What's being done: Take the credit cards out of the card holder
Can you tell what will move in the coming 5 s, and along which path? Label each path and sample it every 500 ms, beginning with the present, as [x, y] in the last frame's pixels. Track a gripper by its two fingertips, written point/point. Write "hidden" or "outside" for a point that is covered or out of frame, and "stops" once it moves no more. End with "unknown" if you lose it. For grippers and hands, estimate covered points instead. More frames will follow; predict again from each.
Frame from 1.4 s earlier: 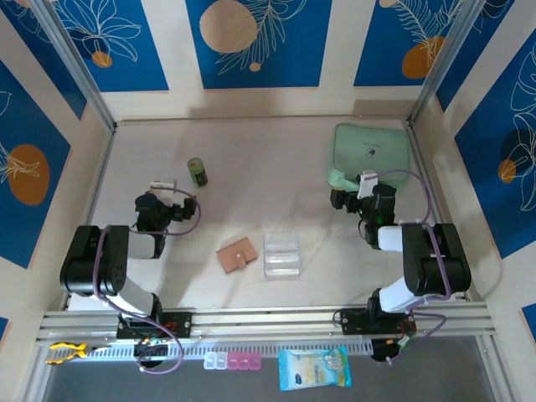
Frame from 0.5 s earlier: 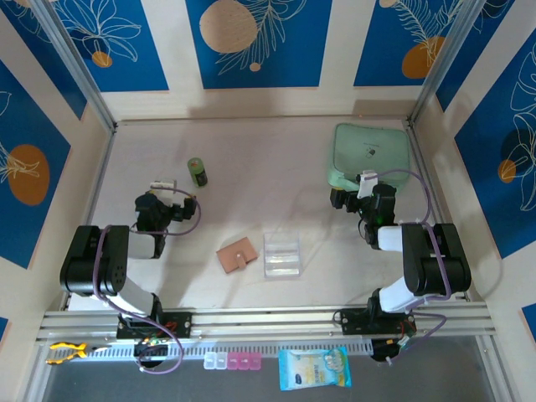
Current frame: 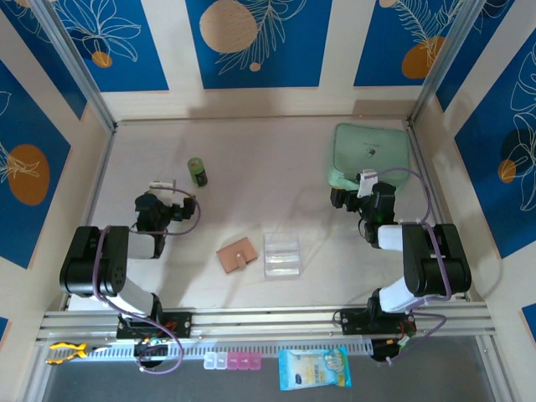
clear plastic tray: [281, 255] [281, 255] [281, 255] [281, 255] [281, 255] [281, 254] [281, 253] [280, 254] [280, 254] [281, 250] [278, 229]
robot's left gripper: [162, 192]/[190, 195] [153, 179]/[182, 180] [150, 183]/[179, 179] [148, 193]/[178, 191] [151, 193]/[180, 192] stops
robot's right gripper: [337, 188]/[363, 186] [329, 187]/[357, 183] [315, 194]/[338, 193] [310, 223]/[321, 224] [304, 235]/[312, 235] [300, 236]/[306, 237] [296, 234]/[301, 234] [295, 235]/[300, 235] [293, 236]/[298, 236] [295, 237]/[297, 237] [296, 215]/[297, 215]

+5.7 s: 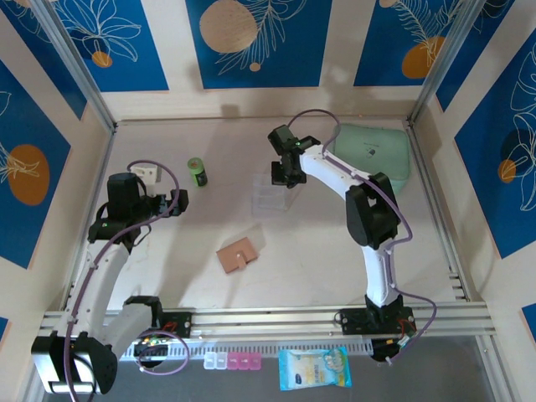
pink leather card holder: [237, 255] [237, 255] [237, 255] [237, 255] [237, 255] [238, 257] [245, 259] [258, 259] [263, 259] stops
robot's left gripper: [153, 194]/[183, 194] [153, 194]/[183, 194] [161, 202]/[189, 202] [196, 214]/[221, 216] [219, 233]/[241, 236] [227, 245]/[248, 248] [232, 265]/[251, 267] [249, 267]/[262, 267] [243, 256]/[255, 254] [230, 259]/[240, 256] [232, 261]/[242, 257]
robot's right gripper: [284, 182]/[285, 182] [283, 185]/[287, 185] [280, 183]/[286, 183] [271, 207]/[279, 207] [280, 235]/[290, 235] [286, 242]/[297, 242] [288, 247]/[299, 247] [287, 247]/[298, 248] [274, 249]/[283, 248] [260, 254]/[270, 252] [263, 257]/[272, 253]

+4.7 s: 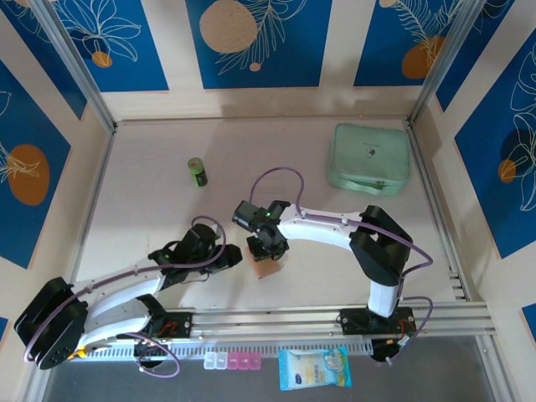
robot's left gripper: [230, 259]/[240, 255] [233, 261]/[242, 257] [233, 261]/[242, 257] [238, 262]/[244, 258] [253, 251]/[257, 249] [253, 252]/[258, 250] [245, 249]/[249, 247] [241, 253]/[246, 250] stops
robot's right gripper: [262, 255]/[271, 252] [263, 257]/[272, 254] [263, 258]/[272, 255] [266, 257]/[269, 256] [269, 254]/[271, 253] [276, 249]/[281, 248] [264, 254]/[280, 251] [269, 252]/[280, 249] [278, 250]/[285, 249] [276, 253]/[281, 252] [281, 252]/[283, 251]

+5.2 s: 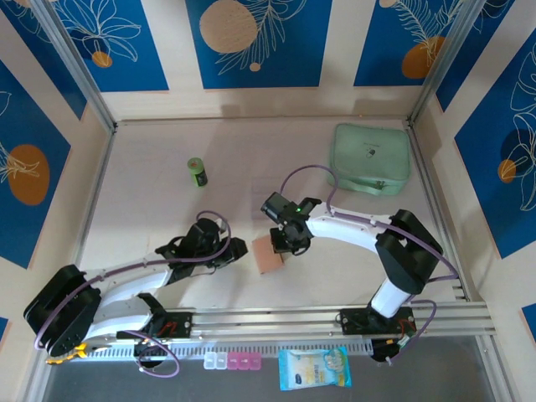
pink leather card holder: [268, 255] [265, 253] [261, 251] [256, 252] [260, 252] [269, 254] [272, 255] [270, 255] [268, 255] stops
robot's left gripper: [240, 252]/[246, 248] [231, 246]/[237, 242] [228, 250]/[234, 246] [229, 249]/[234, 246] [229, 252]/[233, 250] [242, 252]/[242, 252] [246, 252]/[246, 252] [248, 253]/[248, 253] [246, 255]/[246, 255] stops
robot's right gripper: [284, 248]/[285, 247] [283, 247]/[284, 246] [269, 244]/[270, 244] [264, 243]/[265, 243] [267, 242]/[269, 242] [299, 250]/[301, 250] [302, 253]/[303, 253] [300, 254]/[301, 254] [297, 253]/[298, 253] [294, 254]/[301, 254] [294, 250]/[305, 249]

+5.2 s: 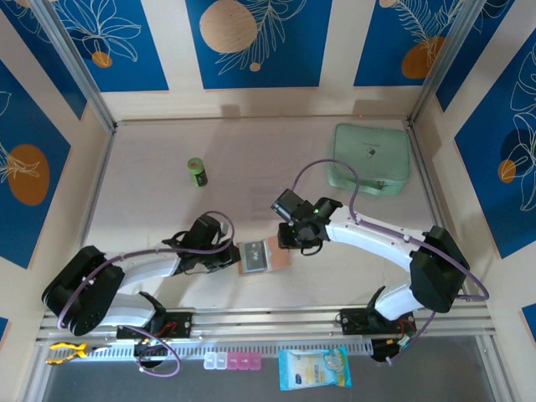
robot's right gripper: [286, 242]/[297, 241] [265, 247]/[276, 244] [273, 250]/[291, 246] [276, 255]/[299, 250] [279, 255]/[297, 251] [277, 255]/[297, 251] [278, 258]/[300, 254] [284, 259]/[304, 256] [283, 258]/[304, 255] [280, 254]/[299, 250] [267, 249]/[282, 248]

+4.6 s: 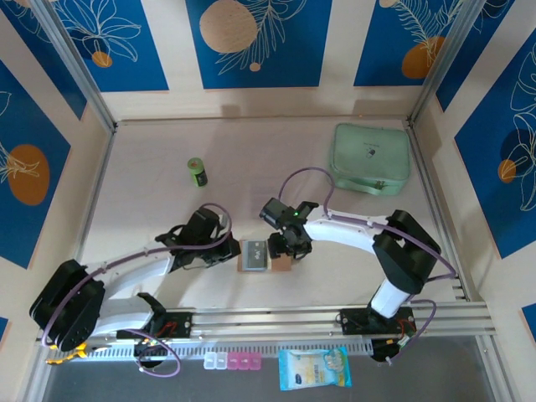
robot's left gripper: [240, 252]/[240, 252] [251, 253]/[251, 253] [251, 255]/[251, 255] stops
robot's right gripper: [279, 252]/[298, 249] [265, 251]/[278, 251] [261, 251]/[267, 251] [262, 253]/[267, 254] [262, 254]/[267, 254] [267, 254]/[273, 255] [276, 257]/[282, 258] [278, 256]/[284, 257] [270, 251]/[277, 252] [262, 251]/[267, 252] [259, 251]/[263, 252]

